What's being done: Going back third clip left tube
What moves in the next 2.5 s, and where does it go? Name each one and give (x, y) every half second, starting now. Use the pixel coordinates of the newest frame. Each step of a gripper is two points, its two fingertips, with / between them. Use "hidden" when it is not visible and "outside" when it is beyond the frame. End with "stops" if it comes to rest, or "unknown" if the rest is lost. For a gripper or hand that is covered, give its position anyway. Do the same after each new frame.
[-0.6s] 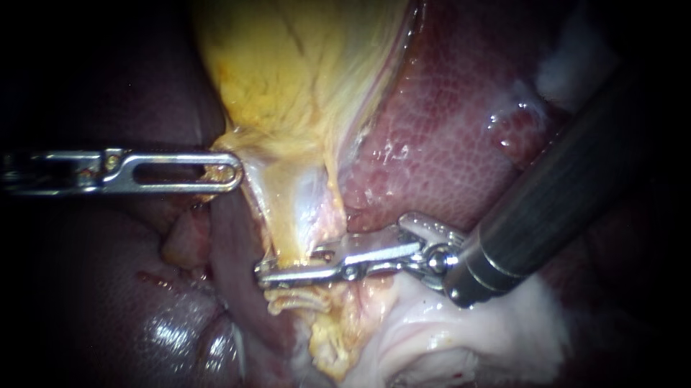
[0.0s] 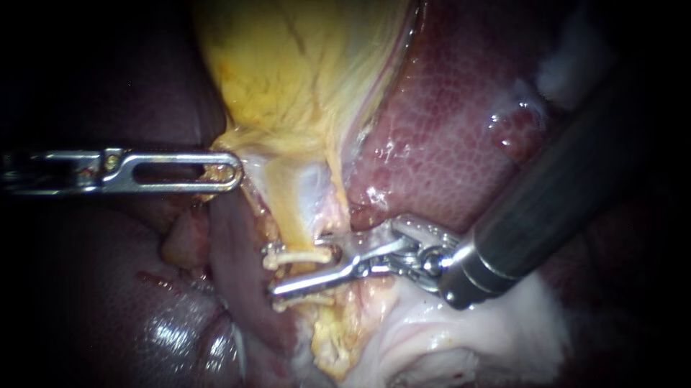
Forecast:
white surgical clip: (298, 257) (305, 241) (304, 244) (304, 246) (314, 251) (329, 258)
yellow gallbladder with duct: (304, 95) (305, 94) (306, 95) (306, 95) (314, 98) (327, 103)
left gripper: (242, 171)/(238, 175) (241, 171)/(237, 175) (240, 171)/(236, 175) (240, 171)/(236, 175) (267, 184)/(262, 187) (306, 203)/(300, 206)
right gripper: (270, 250)/(272, 291) (281, 233)/(286, 271) (328, 227)/(340, 273) (384, 207)/(401, 262) (417, 195)/(435, 255) (417, 195)/(434, 255)

